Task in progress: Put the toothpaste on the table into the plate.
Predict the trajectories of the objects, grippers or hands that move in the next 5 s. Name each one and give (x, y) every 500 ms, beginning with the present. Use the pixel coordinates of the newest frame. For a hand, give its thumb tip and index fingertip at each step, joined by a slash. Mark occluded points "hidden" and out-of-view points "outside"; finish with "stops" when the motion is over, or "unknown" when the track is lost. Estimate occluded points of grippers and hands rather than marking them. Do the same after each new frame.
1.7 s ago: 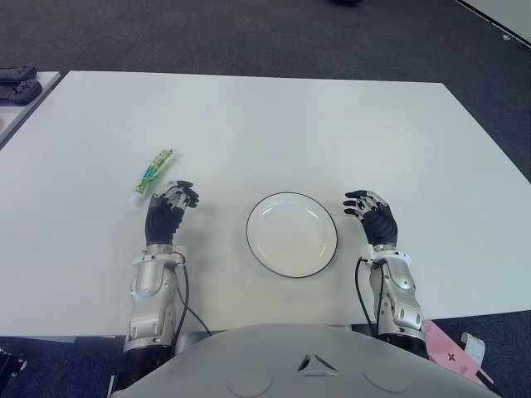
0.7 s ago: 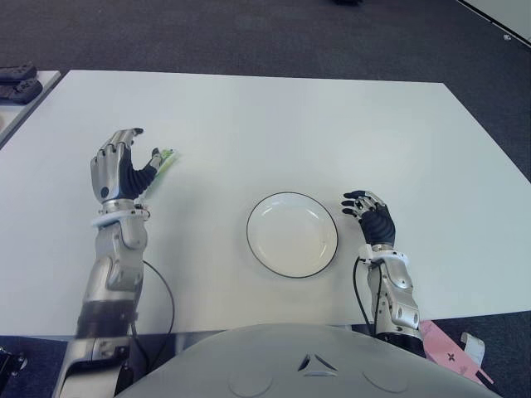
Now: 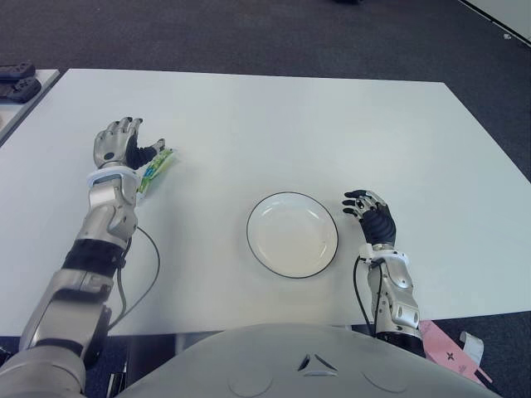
left robot hand: (163, 141)/(141, 119) (167, 152)/(150, 132) (172, 163)/(159, 145) (175, 173)/(167, 155) (176, 174)/(168, 156) (176, 172)/(169, 158) (176, 170)/(170, 160) (174, 170)/(171, 161) (173, 170)/(171, 161) (174, 170)/(172, 161) (181, 171)/(180, 163)

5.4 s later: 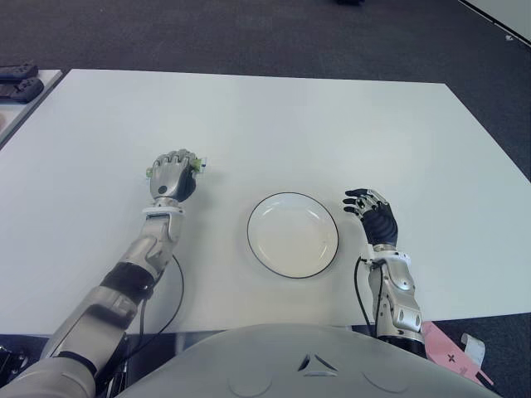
green toothpaste tube: (175, 168) (197, 183) (201, 181) (202, 181) (202, 181) (202, 181) (202, 181) (202, 181) (201, 182) (201, 187) (200, 191)
left robot hand: (194, 167)/(196, 159) (202, 163)/(207, 155) (215, 166)/(221, 155) (242, 179)/(252, 170) (257, 192)/(270, 189) (240, 188)/(249, 185) (224, 181)/(228, 165) (217, 184)/(219, 158) (213, 190)/(214, 164) (213, 198)/(216, 173) (214, 205)/(218, 181)

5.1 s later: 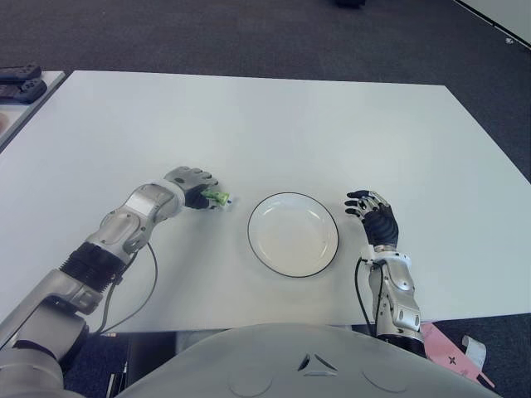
green toothpaste tube: (200, 192) (202, 186) (203, 181) (200, 178) (195, 179) (192, 182) (191, 182) (196, 184) (210, 183) (223, 181) (238, 191)
left robot hand: (214, 206)/(218, 183) (217, 200)/(221, 178) (221, 194)/(225, 172) (219, 185)/(225, 170) (216, 182)/(223, 171) (214, 182)/(222, 172) (213, 182)/(222, 172) (219, 183)/(228, 173) (234, 183)/(243, 174) (247, 185)/(258, 174) (261, 198)/(274, 188)

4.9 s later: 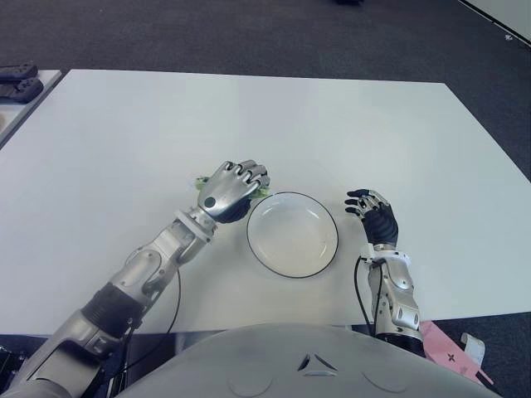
green toothpaste tube: (233, 187) (259, 204) (265, 215) (267, 221) (261, 231) stops
left robot hand: (256, 193)/(269, 183) (280, 217)/(296, 207) (286, 231)/(303, 222) (290, 240)/(307, 227) (295, 253)/(323, 211) (297, 258)/(322, 210) (296, 253)/(319, 203) (290, 219)/(301, 171) (255, 186)/(247, 145) (214, 165)/(191, 135) (161, 177)/(174, 165)

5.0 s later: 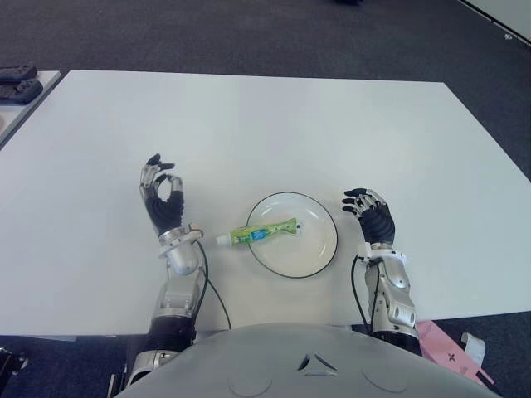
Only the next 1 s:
left robot hand: (161, 177)/(174, 165) (163, 185)/(168, 174) (177, 187)/(185, 179)

